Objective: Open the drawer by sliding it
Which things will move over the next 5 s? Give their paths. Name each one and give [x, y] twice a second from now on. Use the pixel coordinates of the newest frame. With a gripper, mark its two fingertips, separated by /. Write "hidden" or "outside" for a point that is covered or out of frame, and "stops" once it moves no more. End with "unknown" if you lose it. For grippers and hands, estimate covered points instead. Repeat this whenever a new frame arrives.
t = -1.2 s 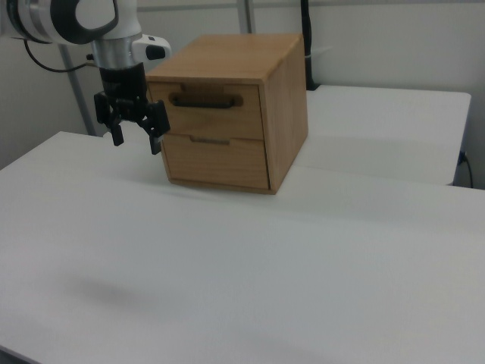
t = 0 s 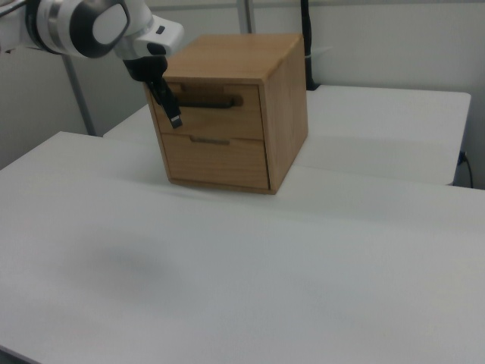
wooden drawer with black handle: [207, 111] [207, 111] [207, 111] [207, 111] [205, 114] [203, 116] [200, 120] [192, 128] [184, 137] [181, 139] [179, 142]
gripper: [178, 126]/[164, 105] [176, 125]/[181, 98] [187, 111]/[192, 87] [202, 115]/[205, 95] [204, 111]/[206, 103] [203, 112]/[204, 106] [192, 123]/[192, 118] [176, 140]/[177, 134] [163, 153]/[164, 147] [141, 167]/[139, 152] [137, 162]/[115, 140]

